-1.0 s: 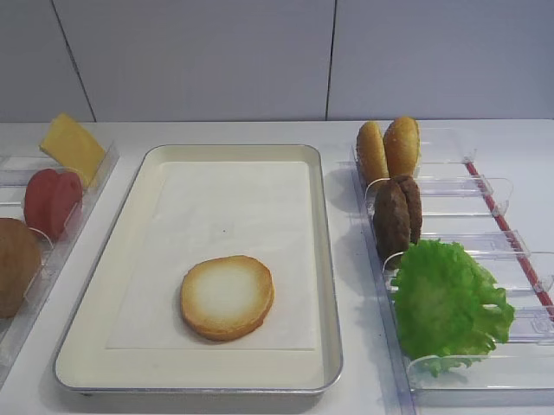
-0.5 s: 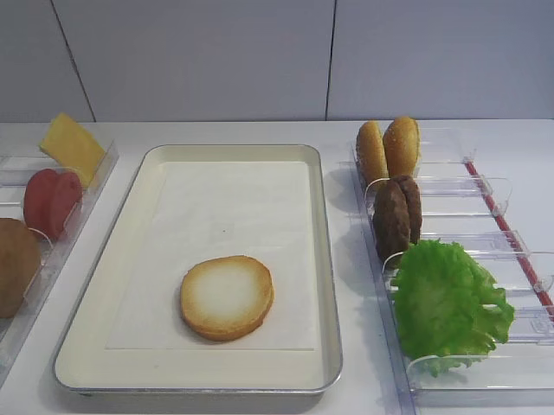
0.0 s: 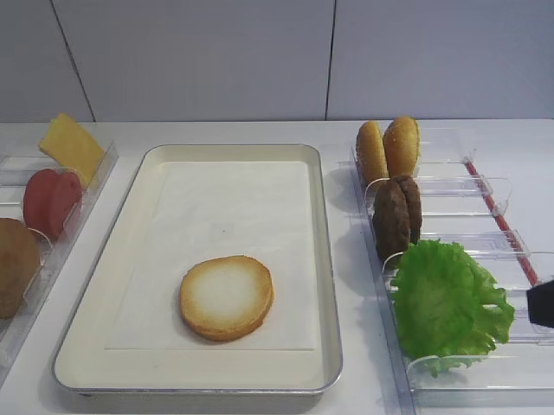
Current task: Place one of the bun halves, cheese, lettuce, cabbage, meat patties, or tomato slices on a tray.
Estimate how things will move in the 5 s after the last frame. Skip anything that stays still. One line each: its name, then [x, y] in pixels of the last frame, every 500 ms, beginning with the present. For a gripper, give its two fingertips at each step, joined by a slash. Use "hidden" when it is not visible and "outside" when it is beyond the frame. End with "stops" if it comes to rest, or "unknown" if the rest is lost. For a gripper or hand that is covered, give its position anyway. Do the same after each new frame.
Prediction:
round green lettuce leaf: [437, 303] [437, 303] [436, 303] [435, 301] [357, 267] [239, 220] [208, 264] [209, 286] [216, 289] [218, 292] [225, 292]
black robot gripper: [530, 318]/[530, 298] [474, 300]/[477, 286] [442, 304]/[447, 290] [429, 302]/[433, 291] [352, 265]/[356, 257] [236, 215]/[242, 209] [213, 258]/[221, 253] [226, 280]/[234, 276] [235, 283]/[242, 279] [236, 289]/[245, 283] [221, 290]/[275, 278]

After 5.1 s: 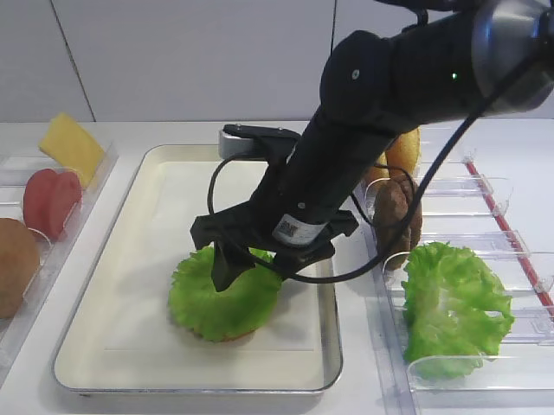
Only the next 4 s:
black robot gripper: [218, 290]/[280, 277] [257, 223]/[321, 203] [348, 140]/[414, 123] [454, 92]/[527, 78] outside outside outside outside outside

